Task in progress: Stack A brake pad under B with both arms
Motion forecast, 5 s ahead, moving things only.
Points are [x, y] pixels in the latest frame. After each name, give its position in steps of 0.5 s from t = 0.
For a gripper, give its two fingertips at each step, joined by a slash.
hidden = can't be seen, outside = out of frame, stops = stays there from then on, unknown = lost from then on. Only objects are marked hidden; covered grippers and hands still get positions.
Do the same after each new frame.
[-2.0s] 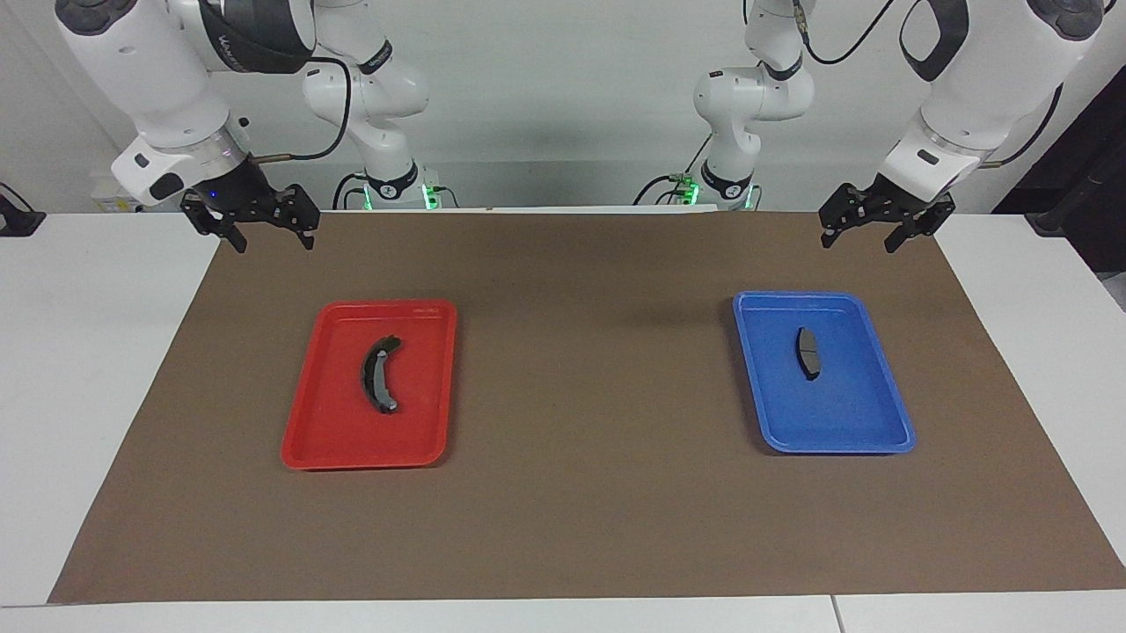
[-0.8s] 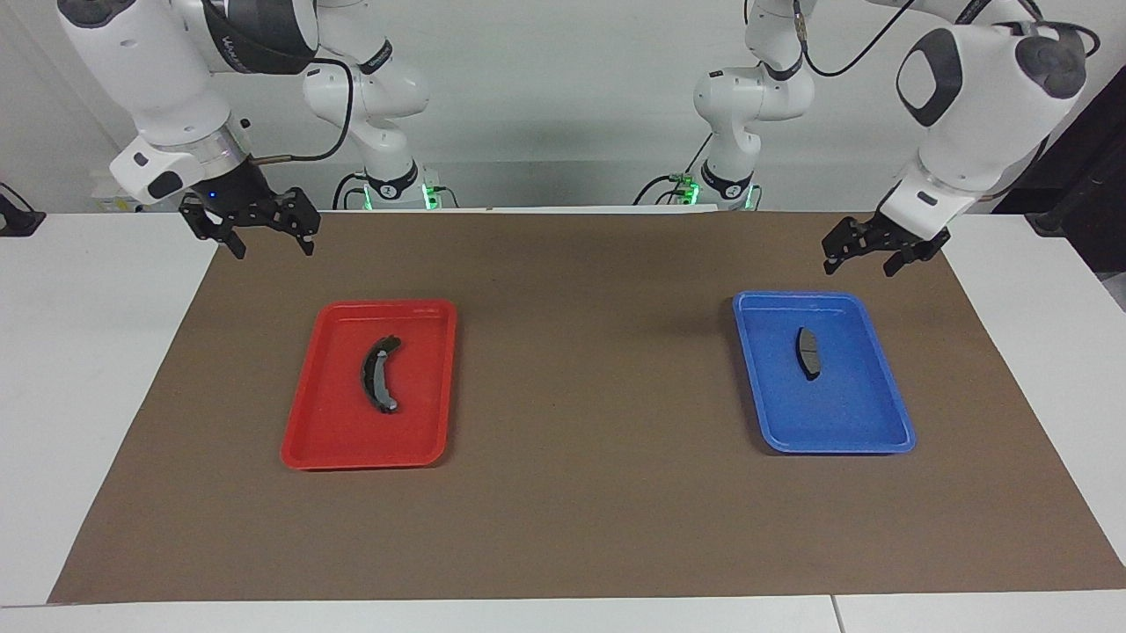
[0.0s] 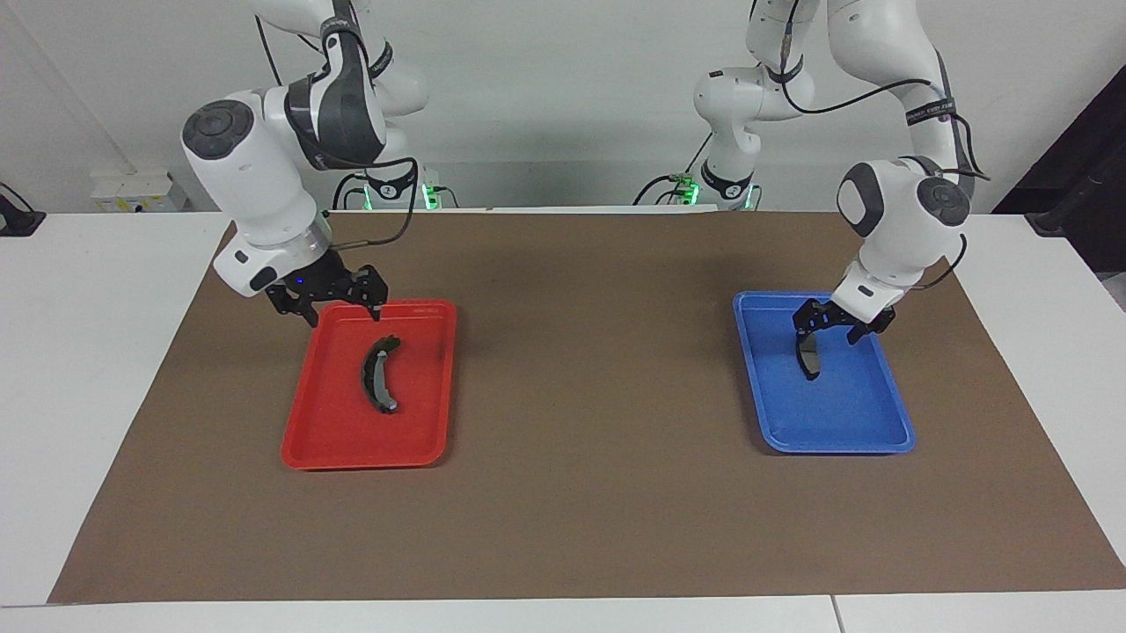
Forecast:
small dark brake pad: [808, 352] [808, 352] [808, 352] [813, 352] [817, 351] [739, 346] [643, 323] [573, 337] [546, 357] stops
robot's left gripper: [803, 341]/[850, 342] [787, 356]/[831, 357] [795, 360]/[820, 360] [798, 359]/[819, 360] [813, 354]/[833, 355] [724, 350]/[745, 348] [624, 324]/[646, 322] [562, 344]/[582, 341] [530, 366]/[550, 363] stops
robot's right gripper: [318, 323]/[375, 318] [340, 357]/[389, 354] [348, 368]/[395, 364] [354, 376]/[396, 373] [356, 378]/[393, 373] [351, 379]/[387, 373] [352, 379]/[388, 373] [355, 379]/[388, 374] [361, 379]/[383, 375] [359, 379]/[381, 376] [348, 367]/[372, 363]

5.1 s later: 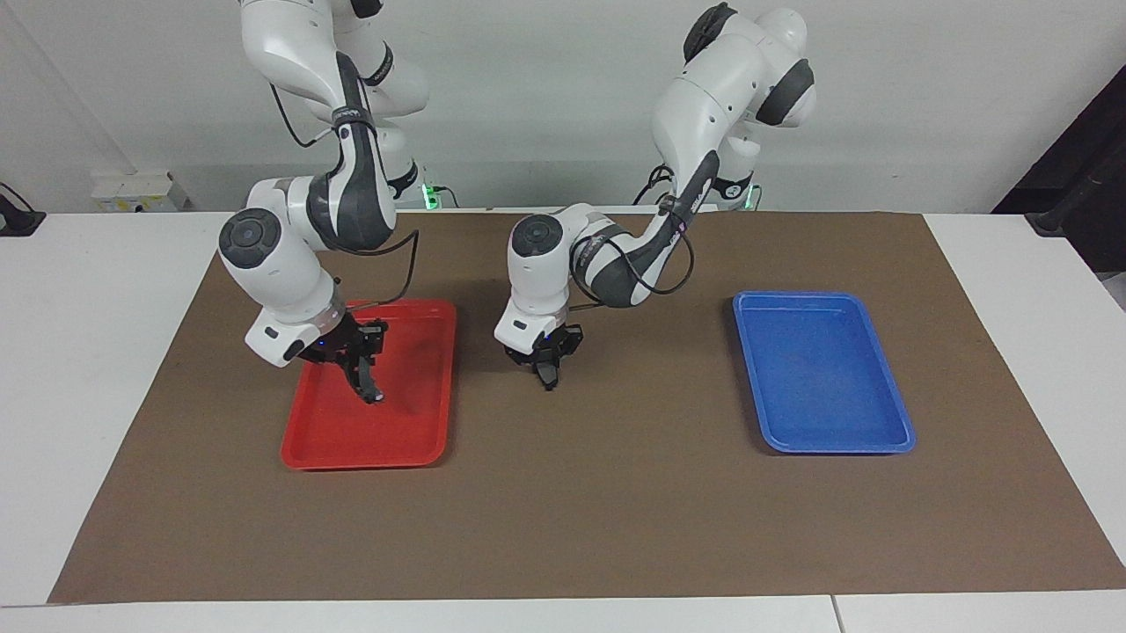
curved dark brake shoe: [362, 366] [361, 366] [402, 359] [472, 347] [535, 349] [549, 357] stops
robot's left gripper: [534, 372]/[554, 367] [538, 376]/[567, 368] [570, 367]/[618, 353] [664, 301]/[722, 290] [819, 267]/[879, 261] [845, 234]/[904, 231] stops
robot's right gripper: [347, 366]/[371, 362] [345, 366]/[369, 362] [352, 364]/[376, 360] [435, 348]/[459, 345] [526, 350]/[548, 346] [532, 358]/[553, 355] [529, 365]/[550, 362] [528, 364]/[549, 361] [528, 365]/[548, 362] [526, 364]/[547, 361] [517, 361]/[563, 353]

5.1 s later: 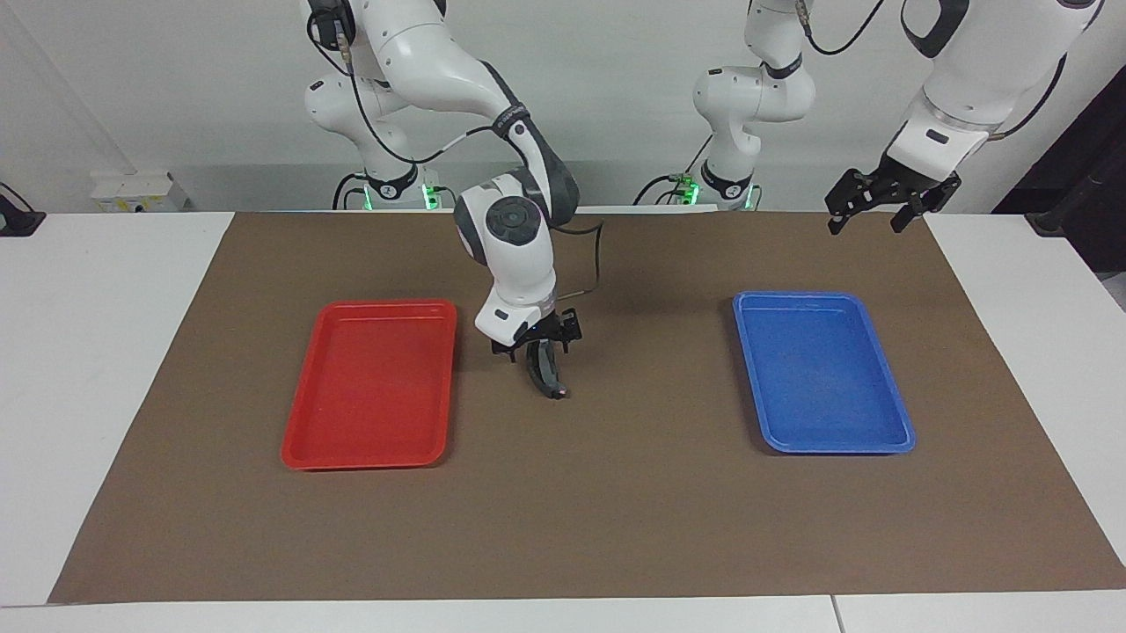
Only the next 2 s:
robot's right gripper: [514, 359]/[562, 351] [398, 326]/[453, 328] [282, 269]/[339, 276] [230, 257]/[288, 264] [227, 241]/[287, 248]

